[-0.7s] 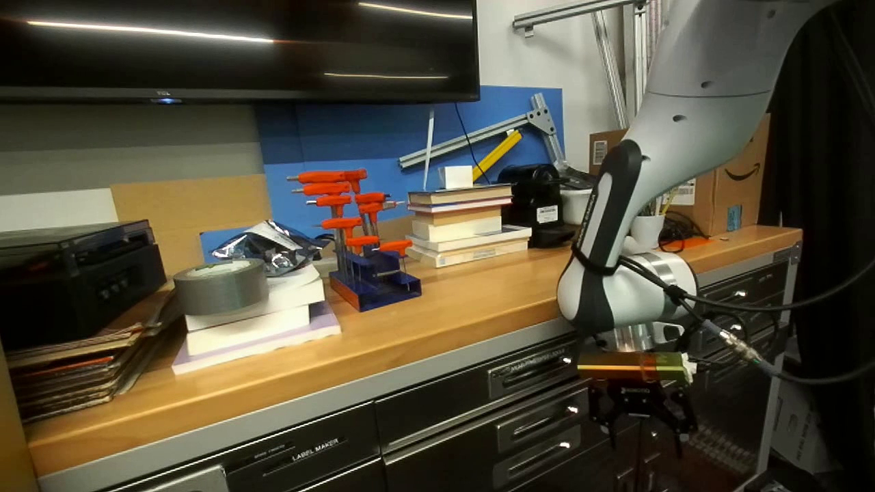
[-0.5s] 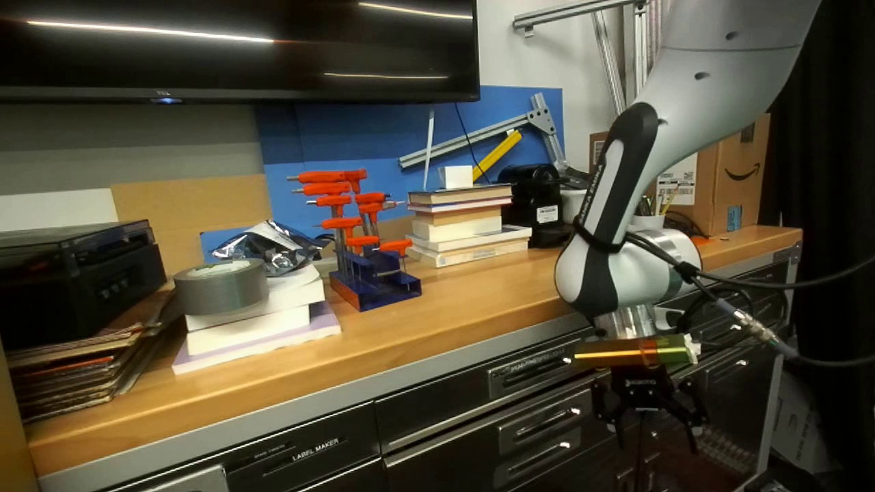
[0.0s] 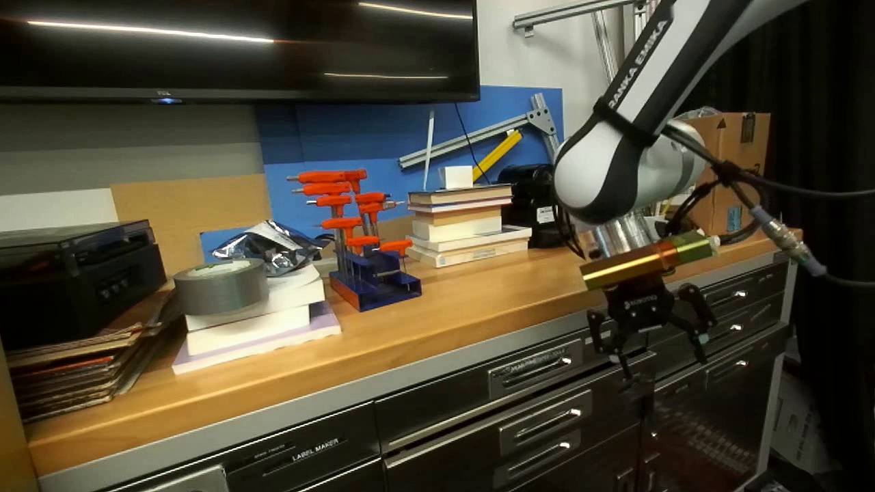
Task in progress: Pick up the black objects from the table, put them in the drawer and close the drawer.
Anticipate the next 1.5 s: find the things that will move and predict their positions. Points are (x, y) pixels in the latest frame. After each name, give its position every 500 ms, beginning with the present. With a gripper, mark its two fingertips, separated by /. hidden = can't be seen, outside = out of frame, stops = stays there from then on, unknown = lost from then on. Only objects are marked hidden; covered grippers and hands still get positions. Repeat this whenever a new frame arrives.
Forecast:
gripper: (700, 363)/(633, 378) (690, 271)/(630, 291) (685, 232)/(641, 254) (683, 208)/(639, 225)

